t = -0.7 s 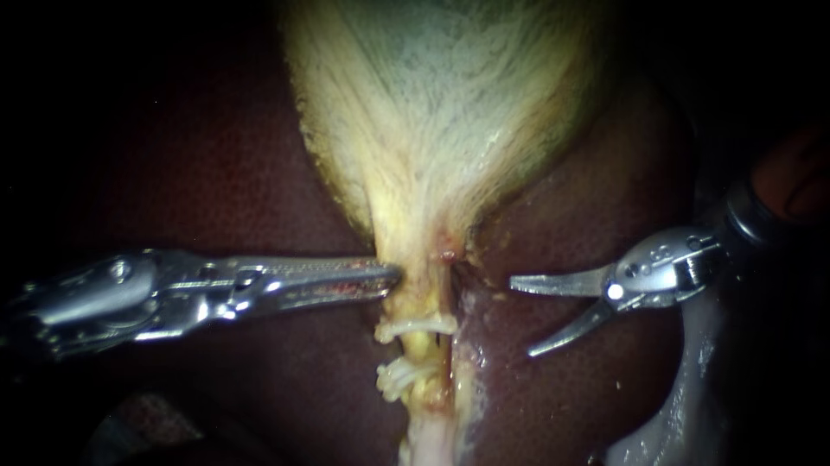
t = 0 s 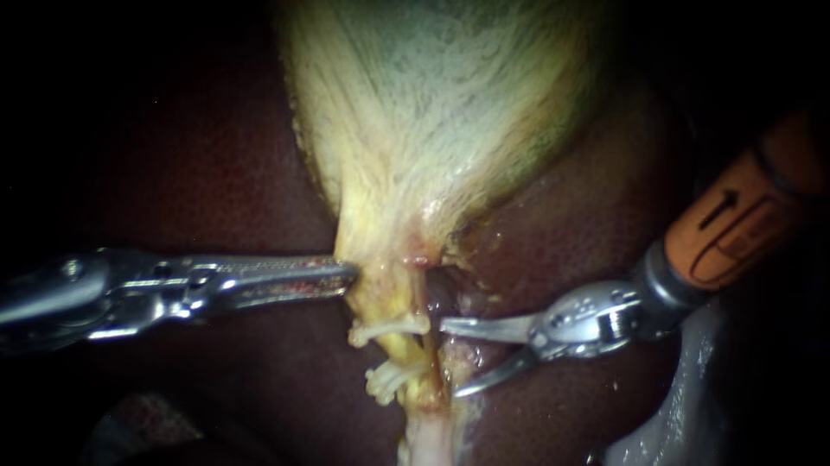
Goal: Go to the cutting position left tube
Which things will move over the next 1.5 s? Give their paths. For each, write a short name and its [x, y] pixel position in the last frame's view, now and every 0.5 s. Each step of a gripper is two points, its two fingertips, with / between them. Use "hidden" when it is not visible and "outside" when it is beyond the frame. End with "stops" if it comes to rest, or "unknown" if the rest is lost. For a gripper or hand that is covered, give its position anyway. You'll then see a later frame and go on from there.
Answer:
right gripper: [440, 325]/[455, 393] [409, 334]/[418, 399] [405, 333]/[414, 395] [385, 345]/[383, 398]

